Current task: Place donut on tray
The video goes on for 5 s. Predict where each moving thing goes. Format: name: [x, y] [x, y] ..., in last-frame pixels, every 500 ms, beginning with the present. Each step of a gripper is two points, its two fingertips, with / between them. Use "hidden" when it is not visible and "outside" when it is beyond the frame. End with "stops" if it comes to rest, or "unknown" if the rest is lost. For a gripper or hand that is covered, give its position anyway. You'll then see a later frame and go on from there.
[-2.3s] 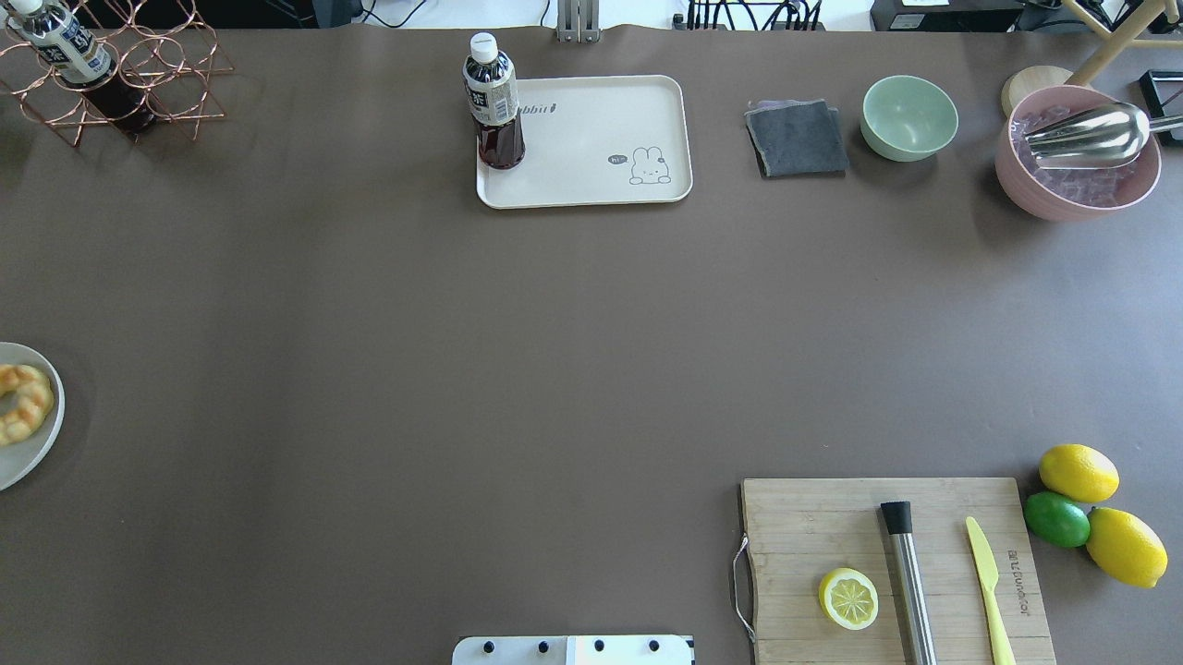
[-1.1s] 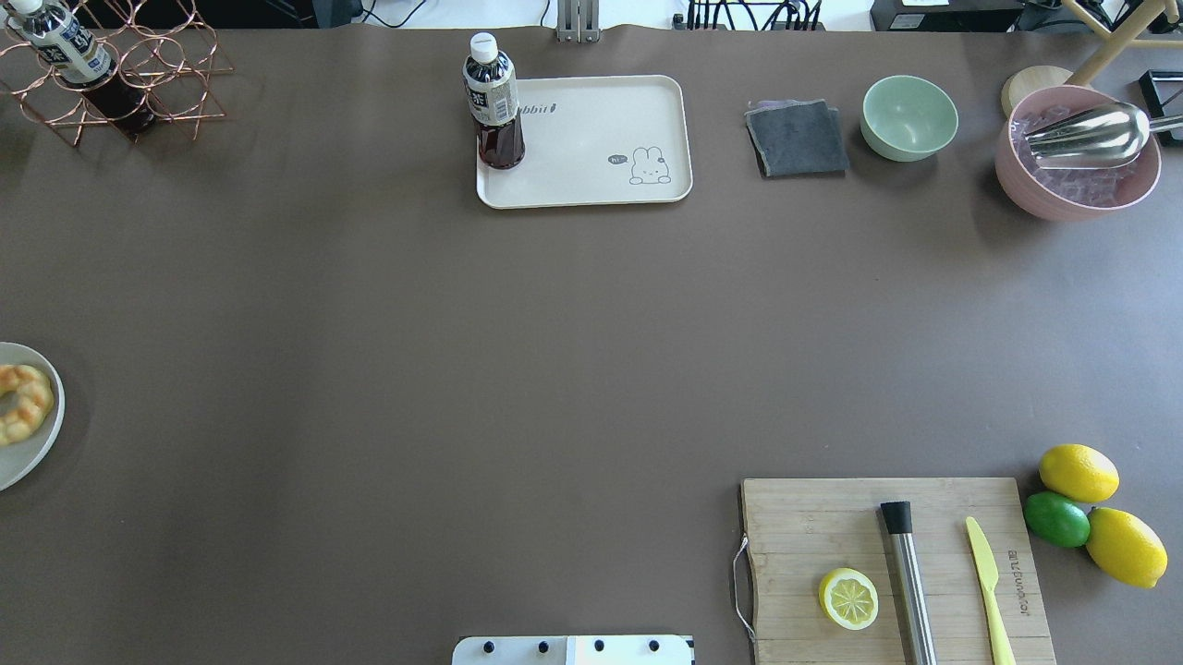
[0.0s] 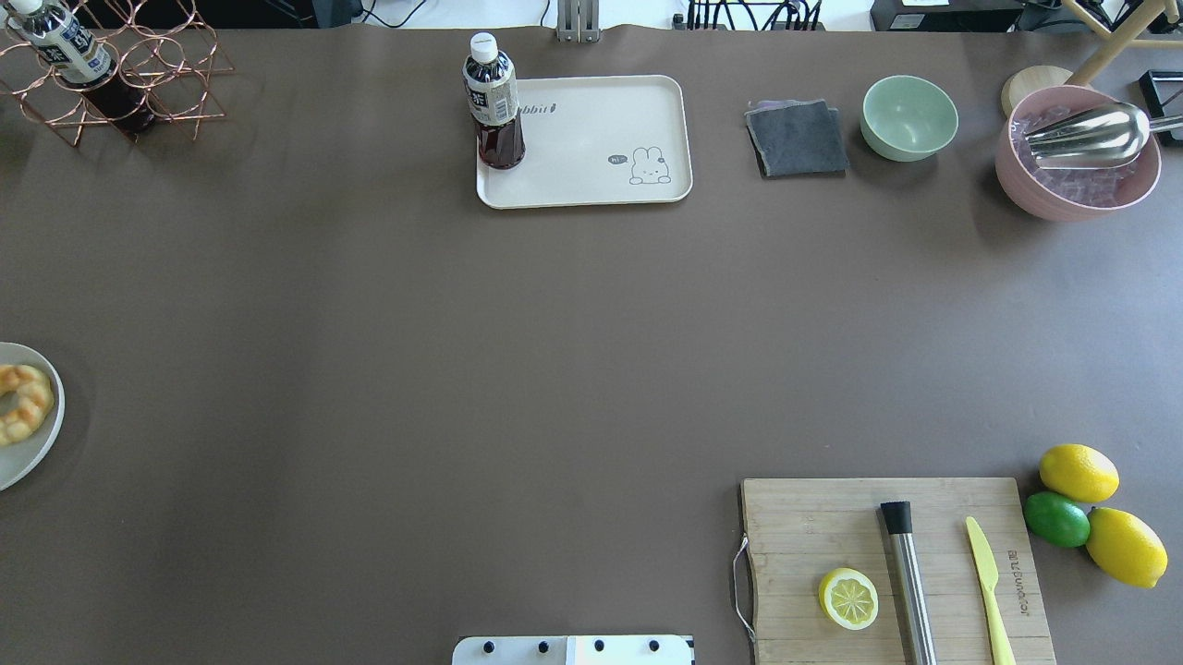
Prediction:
white round plate: [0, 417] [0, 417] [0, 417] [0, 417] [0, 417] [0, 417] [0, 417] [0, 417] [3, 412] [24, 380] [119, 312]
golden twisted donut: [11, 405] [11, 405] [11, 405] [11, 405] [11, 405] [11, 405] [11, 405] [10, 405] [16, 398] [48, 360] [137, 292]
robot's left gripper: outside outside outside outside outside outside outside outside outside outside [30, 300]/[30, 300]
robot's right gripper: outside outside outside [1142, 266]/outside [1087, 277]/[1155, 266] [1084, 278]/[1152, 268] [1085, 277]/[1153, 266] [1086, 275]/[1155, 263] [1086, 274]/[1155, 262] [1067, 255]/[1136, 244] [965, 237]/[1032, 234]

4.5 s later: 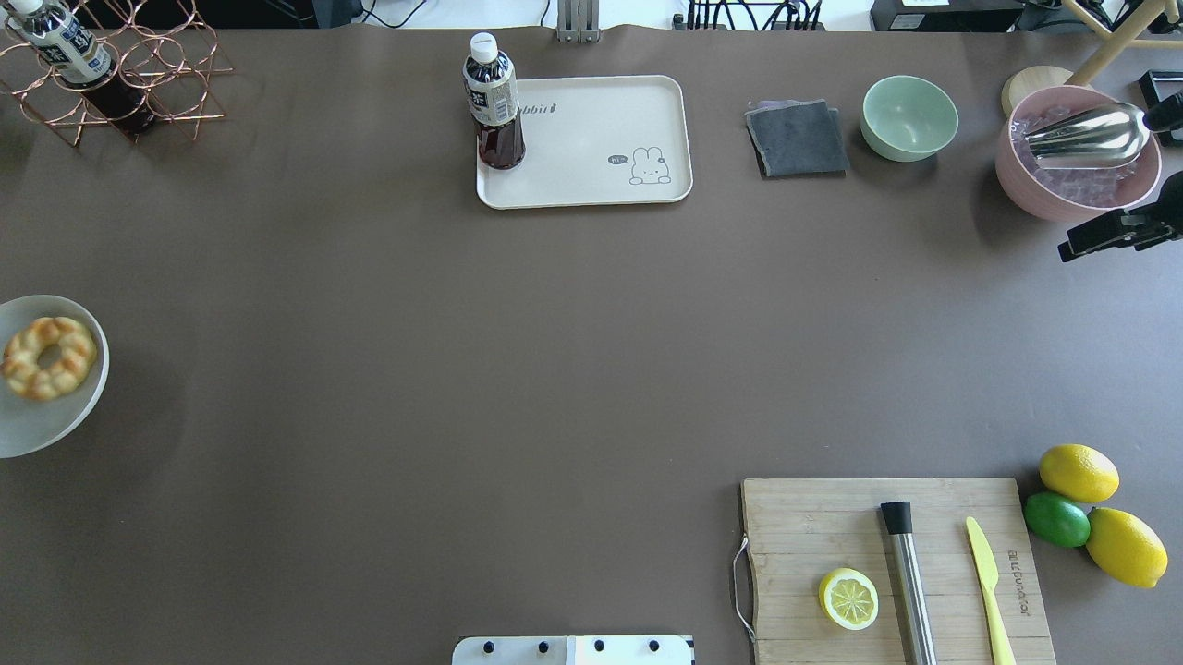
white round plate: [26, 377] [122, 310] [259, 268] [434, 284] [580, 355] [653, 372] [669, 370] [682, 366] [691, 364] stops
golden twisted donut: [50, 357] [140, 290] [268, 249] [430, 264] [568, 331] [634, 348] [650, 346] [662, 344] [670, 342] stops
robot's left gripper: outside [34, 299]/[35, 299] [179, 273]/[180, 273] [348, 290]/[349, 290] [486, 364]/[488, 363] [559, 386]/[560, 386] [591, 384]/[593, 383] stops
robot's right gripper: [1065, 254]/[1134, 243] [961, 237]/[1028, 234] [865, 244]/[932, 251] [815, 263]/[883, 274] [755, 289]/[824, 300] [734, 312]/[804, 324] [738, 325]/[806, 337] [747, 356]/[800, 364] [754, 365]/[797, 371] [765, 371]/[781, 373] [771, 370]/[773, 370]

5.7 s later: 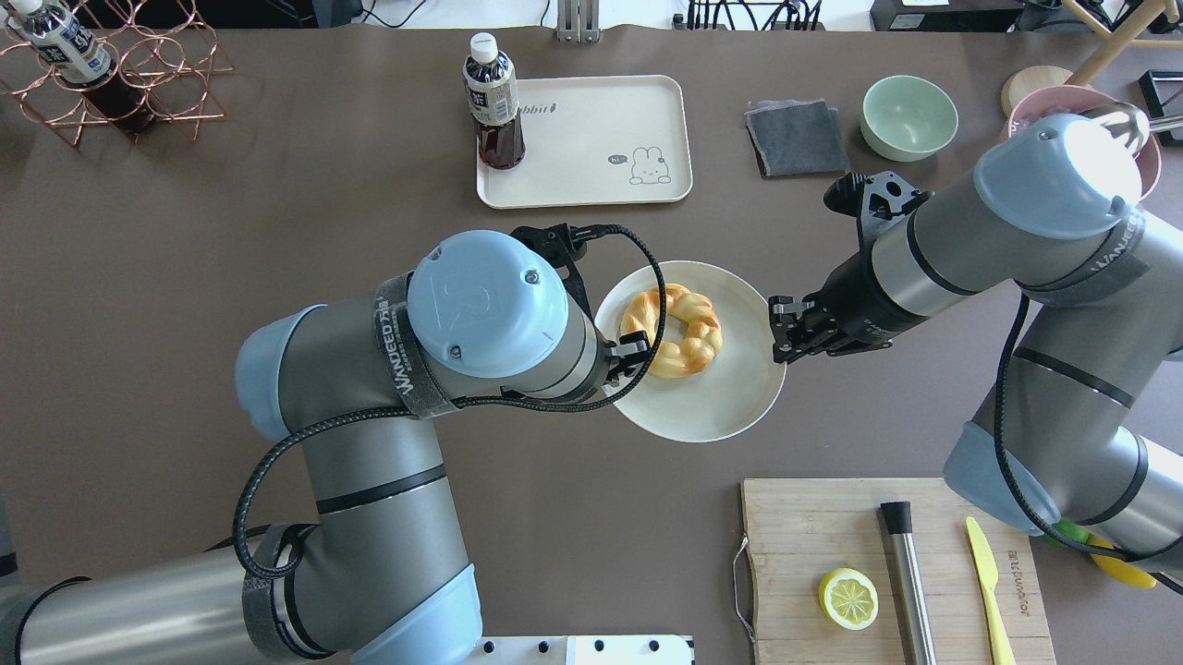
white round plate: [689, 351] [689, 335] [691, 266] [663, 170] [633, 152] [603, 133] [593, 129] stops
golden twisted donut: [671, 331] [673, 315] [677, 250] [652, 157] [624, 140] [597, 122] [588, 118] stops
robot's left gripper: [584, 384]/[606, 378] [506, 375]/[591, 359] [392, 333]/[477, 324] [221, 261]/[305, 262] [54, 207]/[138, 217] [22, 197]/[106, 208] [14, 192]/[98, 204] outside/[2, 186] outside outside outside
robot's right gripper: [777, 355]/[779, 356] [777, 349]/[779, 349] [774, 281]/[776, 281] [736, 186]/[738, 187] [689, 144]/[691, 145] [658, 147]/[659, 148] [640, 128]/[673, 142] [749, 131]/[814, 145] [994, 175]/[1066, 174] outside outside

